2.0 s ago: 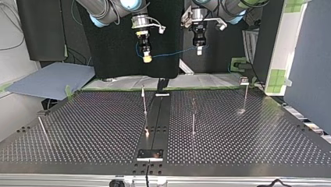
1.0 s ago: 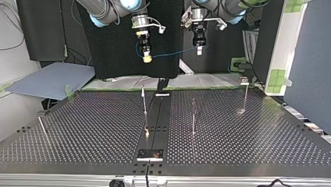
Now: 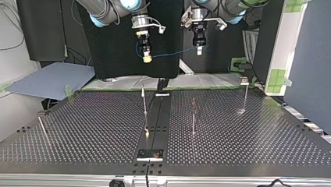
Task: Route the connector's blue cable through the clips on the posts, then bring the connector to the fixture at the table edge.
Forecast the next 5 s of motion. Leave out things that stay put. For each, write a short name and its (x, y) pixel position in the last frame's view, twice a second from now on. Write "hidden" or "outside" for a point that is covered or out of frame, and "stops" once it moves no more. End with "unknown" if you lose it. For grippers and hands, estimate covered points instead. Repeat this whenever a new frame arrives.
robot's right gripper: (148, 59) (148, 59) (148, 59) (148, 59) (148, 59) (148, 59) (148, 59) (149, 53) (149, 53) (149, 53) (151, 58)

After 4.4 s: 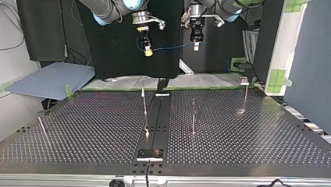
yellow connector: (149, 53) (147, 60) (146, 66) (144, 73) (142, 82) (140, 89) (136, 95) (134, 98) (133, 100) (132, 101) (126, 104)
thin blue cable: (188, 44) (188, 50) (187, 55) (186, 63) (186, 72) (186, 80) (185, 88) (184, 94) (184, 97) (184, 98) (183, 100)
robot's left gripper: (196, 49) (198, 50) (202, 56) (205, 68) (210, 74) (211, 86) (212, 97) (212, 103) (214, 107) (213, 109) (215, 117)
robot's right gripper: (149, 53) (151, 55) (148, 66) (145, 73) (143, 81) (143, 89) (138, 94) (135, 97) (134, 99) (134, 99) (128, 102)

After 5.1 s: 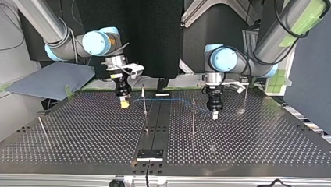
robot's left gripper: (215, 118) (217, 120) (214, 119) (215, 118) (210, 112) (205, 105) (198, 99) (199, 97) stops

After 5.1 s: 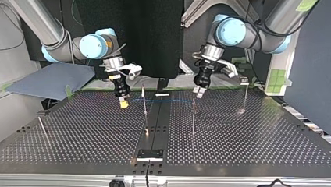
robot's left gripper: (198, 94) (190, 96) (176, 96) (166, 92) (171, 98) (179, 103) (176, 106) (176, 104) (181, 105) stops

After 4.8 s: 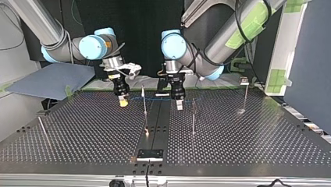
yellow connector: (124, 103) (124, 103) (124, 102) (119, 95) (118, 90) (116, 84) (118, 82) (119, 81) (117, 83) (113, 85) (110, 87)
thin blue cable: (181, 101) (181, 100) (180, 100) (178, 96) (176, 93) (175, 88) (175, 87) (175, 87) (174, 87) (172, 88) (171, 89)
robot's left gripper: (179, 106) (180, 106) (176, 105) (170, 98) (165, 92) (165, 86) (164, 82) (164, 80) (163, 80) (159, 81) (158, 83)
robot's right gripper: (125, 101) (125, 101) (125, 100) (120, 92) (120, 88) (118, 83) (118, 82) (121, 79) (118, 82) (114, 84) (110, 86)

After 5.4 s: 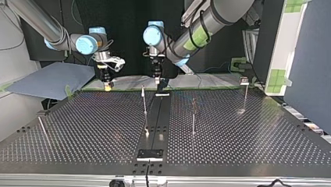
yellow connector: (108, 88) (106, 90) (105, 92) (103, 93) (102, 95) (101, 97) stops
thin blue cable: (170, 90) (170, 92) (170, 94) (170, 96) stops
robot's left gripper: (157, 83) (156, 87) (156, 90) (157, 93) (159, 97) (161, 99) (162, 102) (156, 98) (153, 96) (150, 91) (148, 87)
robot's right gripper: (109, 87) (107, 88) (107, 90) (106, 91) (104, 93) (103, 95) stops

